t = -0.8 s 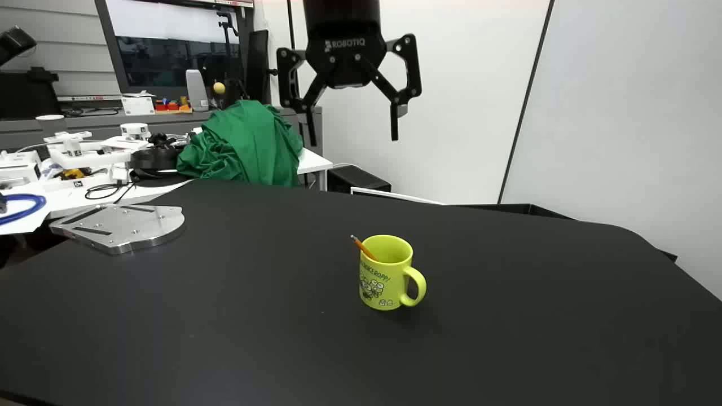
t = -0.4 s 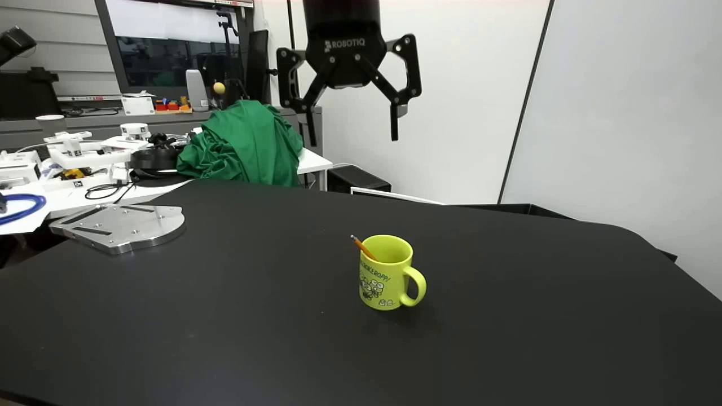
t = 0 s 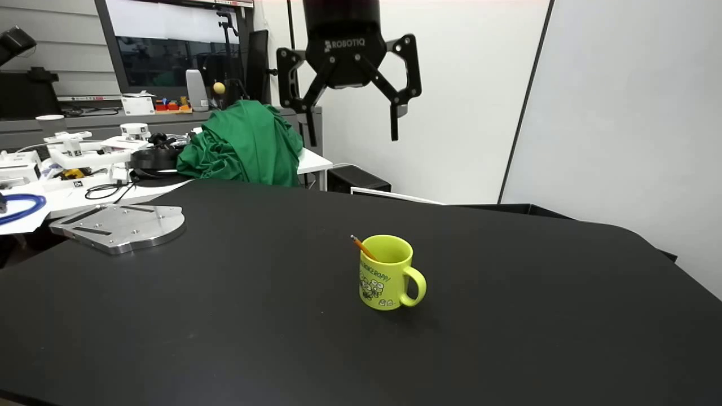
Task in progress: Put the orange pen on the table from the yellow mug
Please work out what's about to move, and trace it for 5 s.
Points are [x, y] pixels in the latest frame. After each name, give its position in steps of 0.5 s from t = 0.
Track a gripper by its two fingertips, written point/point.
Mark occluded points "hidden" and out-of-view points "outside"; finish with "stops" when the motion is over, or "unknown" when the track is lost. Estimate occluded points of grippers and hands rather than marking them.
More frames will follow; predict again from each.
orange pen: [370, 256] [370, 256] [370, 256] [370, 256] [370, 256] [370, 256] [370, 256] [370, 256] [370, 256] [371, 249] [369, 213]
gripper: [392, 137]/[321, 143] [387, 151]/[320, 154] [393, 177]/[334, 176] [388, 214]/[339, 201] [376, 239]/[336, 217] [363, 249]/[327, 223] [368, 257]/[335, 229] [365, 263]/[340, 240] [357, 253]/[349, 246] [352, 236]/[349, 233] [350, 196]/[347, 193]

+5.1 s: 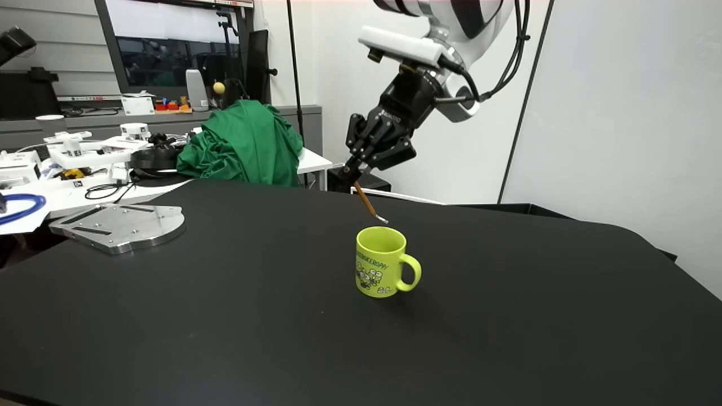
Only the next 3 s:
orange pen: [368, 202] [326, 180] [301, 181] [295, 192] [298, 206] [299, 217] [300, 227]
gripper: [347, 182]/[343, 179] [307, 162]/[303, 160] [274, 190]/[270, 188] [284, 199]/[280, 198] [292, 229]/[288, 228] [305, 219]/[284, 214] [314, 173]/[279, 164]

